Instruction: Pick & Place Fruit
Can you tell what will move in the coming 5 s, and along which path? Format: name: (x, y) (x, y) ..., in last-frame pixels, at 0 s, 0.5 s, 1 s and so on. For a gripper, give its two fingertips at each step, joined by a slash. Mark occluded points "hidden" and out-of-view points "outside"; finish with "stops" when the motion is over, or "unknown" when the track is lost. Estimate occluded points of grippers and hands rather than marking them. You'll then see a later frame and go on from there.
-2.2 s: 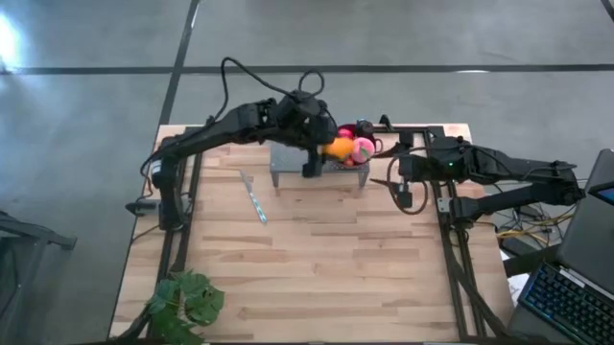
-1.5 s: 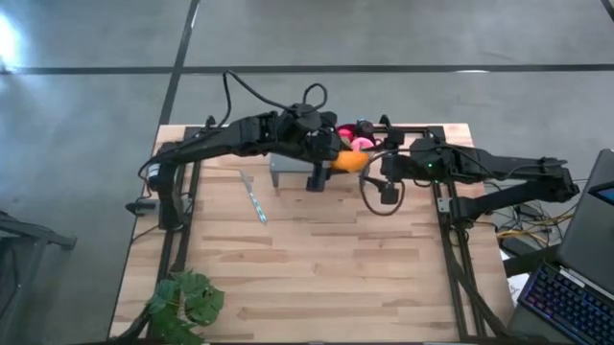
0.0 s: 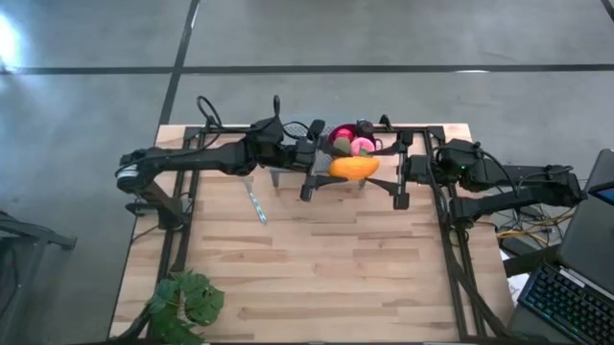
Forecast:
orange mango: (354, 168) (354, 169) (354, 170) (355, 162) (359, 140) (357, 125) (354, 119) (354, 119) (354, 123) (352, 128) (350, 131)
robot's left gripper: (351, 155)/(348, 177) (351, 155)/(348, 177) (351, 155)/(348, 177) (348, 141)/(351, 171) (313, 114)/(326, 144) (294, 116)/(311, 142) (291, 131)/(307, 155) (294, 139)/(309, 163) stops
robot's right gripper: (365, 177)/(366, 154) (363, 179)/(363, 160) (363, 177)/(364, 161) (364, 176)/(364, 160) (364, 155)/(369, 141) (360, 132)/(367, 120) (354, 126)/(362, 115) (356, 123)/(365, 113) (353, 129)/(361, 119) (352, 134)/(360, 123) (350, 137)/(357, 127)

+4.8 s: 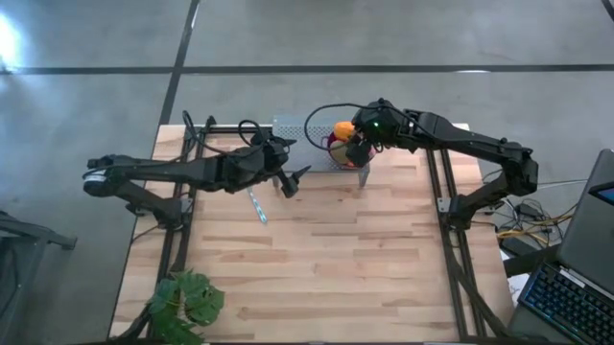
robot's left gripper: (294, 139)/(309, 164) (294, 139)/(309, 164) (294, 139)/(309, 164) (294, 139)/(309, 164) (294, 140)/(309, 164) (294, 140)/(309, 164) (300, 150)/(309, 178) (273, 153)/(279, 182) (257, 162)/(261, 192) (257, 163)/(261, 192) (257, 161)/(260, 187)
robot's right gripper: (350, 137)/(357, 127) (350, 140)/(357, 129) (349, 142)/(357, 130) (348, 143)/(357, 128) (347, 130)/(355, 117) (345, 124)/(352, 113) (349, 158)/(349, 157) (382, 183)/(382, 183) (394, 194)/(394, 194) (387, 207)/(387, 207) (391, 208)/(391, 208)

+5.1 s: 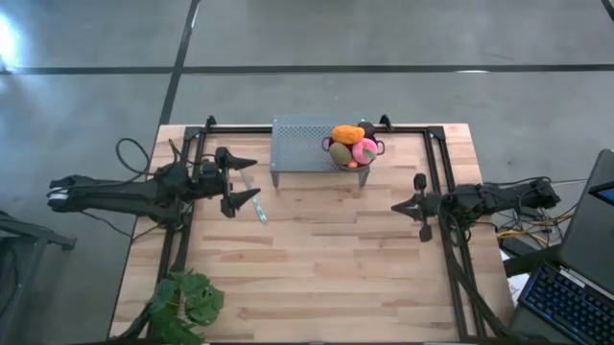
robot's left gripper: (256, 160)/(260, 186) (256, 158)/(260, 184) (266, 176)/(267, 204) (267, 188)/(266, 214) (259, 199)/(258, 222) (249, 202)/(269, 209) (247, 203)/(269, 200) (250, 214)/(271, 210) (251, 213)/(268, 209) (253, 212)/(265, 210) (256, 211)/(261, 210)

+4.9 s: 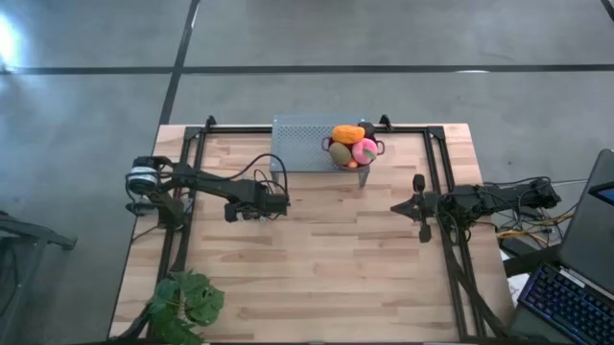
blue-handled knife: (255, 196) (256, 195) (254, 191) (252, 178) (259, 163) (281, 143) (288, 129) (293, 132) (295, 134) stops
robot's left gripper: (255, 211)/(261, 210) (254, 211)/(258, 210) (253, 209)/(256, 209) (250, 198)/(253, 198) (254, 187)/(258, 187) (278, 170)/(281, 170) (280, 151)/(284, 151) (289, 150)/(292, 150) stops

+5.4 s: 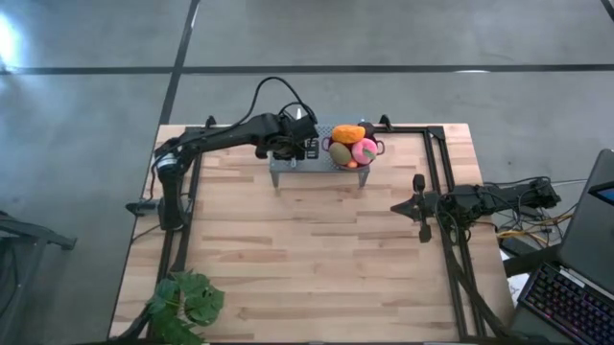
robot's left gripper: (290, 153)/(297, 153) (290, 150)/(303, 152) (288, 157)/(300, 169) (249, 184)/(263, 199) (239, 187)/(248, 202) (235, 202)/(236, 219) (228, 219)/(223, 236) (232, 216)/(228, 233) (240, 209)/(238, 225) stops
robot's right gripper: (390, 209)/(390, 209) (390, 209)/(390, 209) (390, 209)/(390, 209) (390, 209)/(390, 209) (390, 209)/(390, 209) (391, 208)/(391, 208) (392, 205)/(392, 205) (392, 200)/(392, 200) (390, 191)/(390, 191) (389, 178)/(389, 178) (386, 183)/(386, 183)

